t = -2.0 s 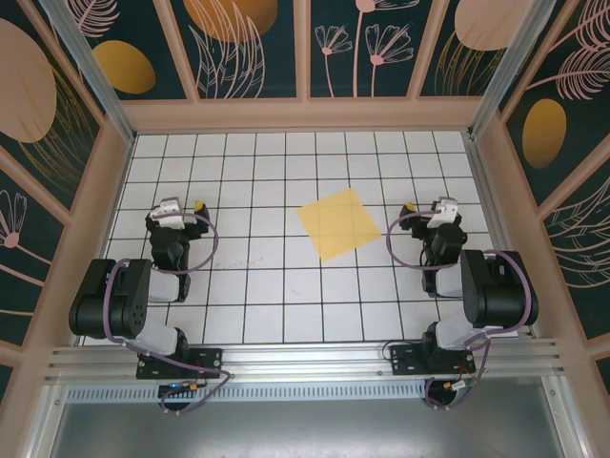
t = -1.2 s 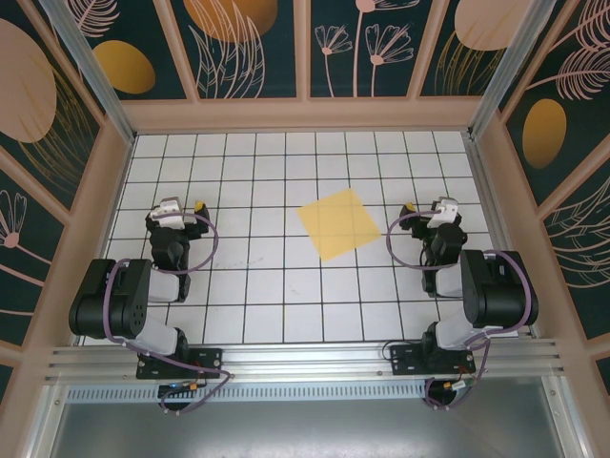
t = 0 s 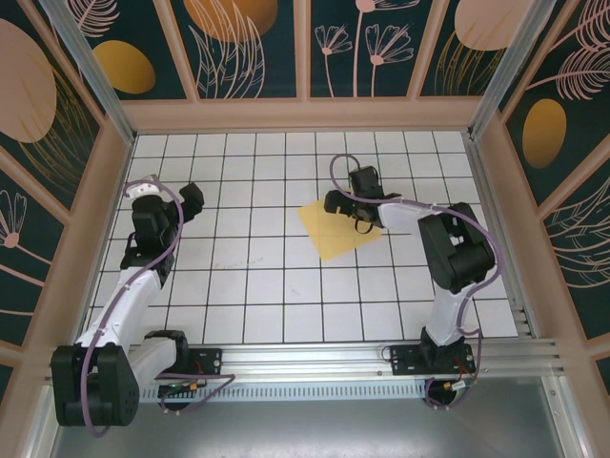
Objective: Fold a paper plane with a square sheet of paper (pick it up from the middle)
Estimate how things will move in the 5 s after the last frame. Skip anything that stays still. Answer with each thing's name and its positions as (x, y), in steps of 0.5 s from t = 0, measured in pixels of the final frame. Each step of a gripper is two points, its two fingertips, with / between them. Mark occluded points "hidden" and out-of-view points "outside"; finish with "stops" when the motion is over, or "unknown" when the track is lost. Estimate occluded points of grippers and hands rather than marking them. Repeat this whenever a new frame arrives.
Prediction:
yellow square paper sheet: (338, 223) (337, 228) (338, 244) (338, 244) (338, 244) (338, 244) (339, 244) (339, 244) (338, 244) (307, 228) (308, 232)
robot's left gripper: (160, 202)/(190, 187) (163, 203)/(192, 188) (165, 205)/(194, 190) (166, 206)/(195, 191) (166, 207)/(195, 192) (167, 207)/(196, 192) (167, 208)/(196, 193) (167, 209)/(196, 194) (168, 210)/(197, 195) (213, 213)/(233, 202) (253, 218)/(271, 209)
robot's right gripper: (331, 202)/(359, 207) (330, 213)/(357, 219) (332, 235)/(364, 238) (327, 232)/(358, 239) (327, 236)/(357, 242) (332, 237)/(355, 241) (328, 232)/(359, 237) (322, 241)/(353, 247) (328, 242)/(346, 245) (299, 227)/(304, 228) (309, 231)/(316, 234)

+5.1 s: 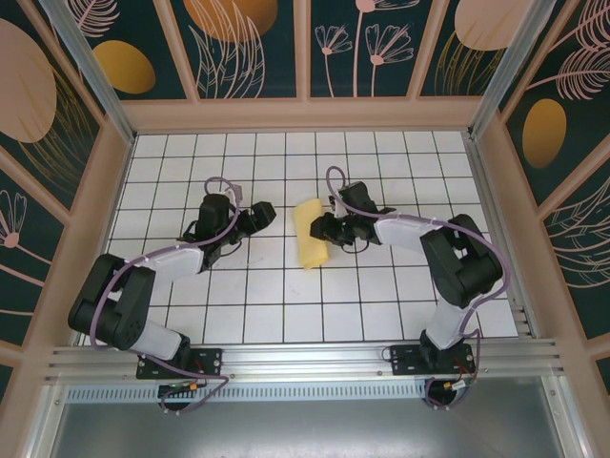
yellow square paper sheet: (311, 234) (318, 235) (325, 236) stops
robot's left gripper: (256, 219)/(273, 210) (263, 219)/(279, 210) (274, 218)/(289, 210) (292, 222)/(302, 216) (291, 220)/(299, 215) (292, 217)/(299, 213) (297, 219)/(301, 216) (293, 218)/(298, 215) (300, 217)/(304, 215) (305, 220)/(308, 218) (311, 221)/(313, 219)
robot's right gripper: (311, 233)/(319, 236) (322, 230)/(339, 234) (326, 236)/(341, 237) (326, 238)/(341, 238) stops

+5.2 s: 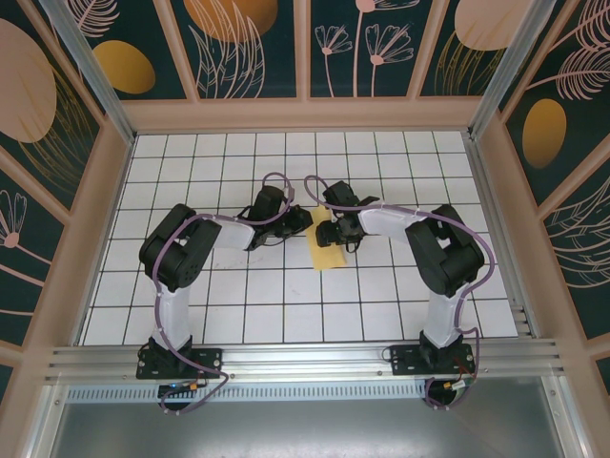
robot's right gripper: (325, 242)/(343, 240) (325, 242)/(343, 240) (326, 243)/(343, 240) (325, 242)/(343, 240) (324, 240)/(341, 238) (326, 240)/(342, 239) (327, 240)/(342, 239) (330, 238)/(347, 238) (328, 231)/(337, 232) (325, 234)/(331, 235) (326, 234)/(332, 234)

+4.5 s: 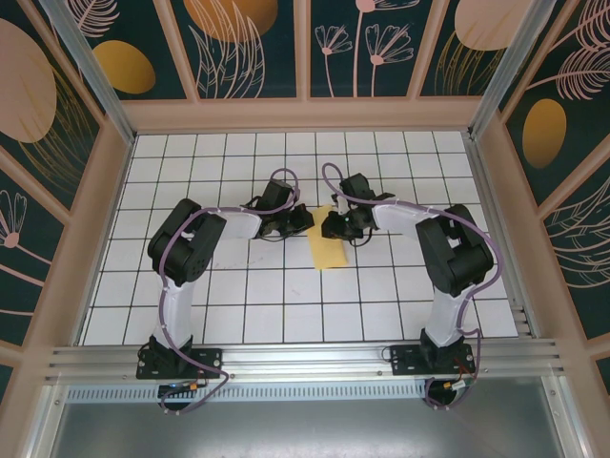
robot's right gripper: (325, 234)/(331, 235) (326, 234)/(332, 235) (329, 236)/(335, 237) (328, 236)/(335, 237) (329, 238)/(336, 239) (331, 243)/(337, 244) (332, 248)/(339, 249) (329, 244)/(336, 246) (326, 239)/(332, 240) (331, 222)/(343, 225) (331, 221)/(343, 223)

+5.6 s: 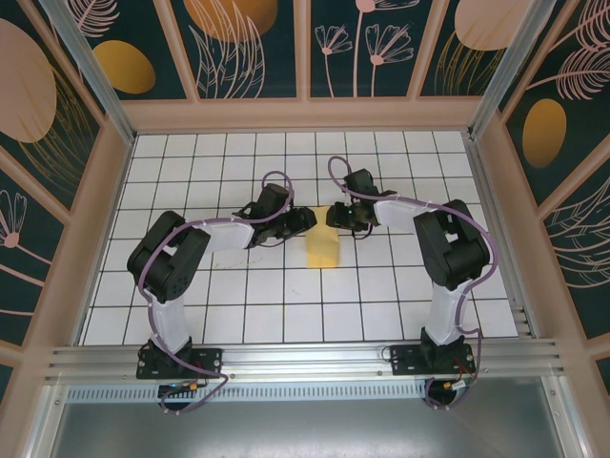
yellow square paper sheet: (322, 237) (322, 236) (323, 235) (319, 231) (299, 215) (277, 202) (288, 216) (293, 222) stops
robot's left gripper: (302, 227)/(314, 221) (305, 228)/(316, 221) (307, 227)/(315, 222) (315, 224)/(316, 224) (301, 212)/(301, 212) (265, 180)/(266, 180) (303, 209)/(304, 209) (296, 209)/(297, 208) (285, 211)/(286, 211) (280, 217)/(281, 217) (274, 216)/(280, 215)
robot's right gripper: (331, 221)/(342, 223) (331, 220)/(342, 223) (332, 220)/(342, 223) (337, 214)/(349, 218) (342, 224)/(351, 227) (344, 221)/(357, 226) (349, 214)/(365, 221) (340, 213)/(356, 221) (309, 211)/(326, 216) (297, 214)/(312, 218) (297, 217)/(310, 220)

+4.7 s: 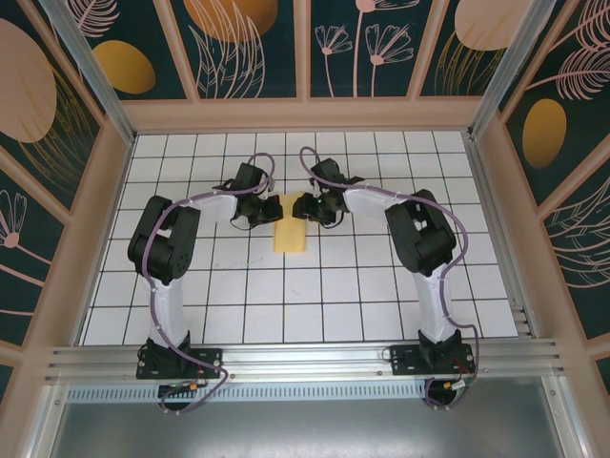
robot's left gripper: (280, 216)/(280, 216) (267, 209)/(275, 206) (263, 206)/(270, 203) (264, 203)/(270, 201) (273, 206)/(274, 206) (280, 217)/(281, 217) (279, 216)/(280, 216) (279, 215)/(280, 215) (277, 206)/(280, 204) (276, 206)/(279, 205) (269, 204)/(272, 202)

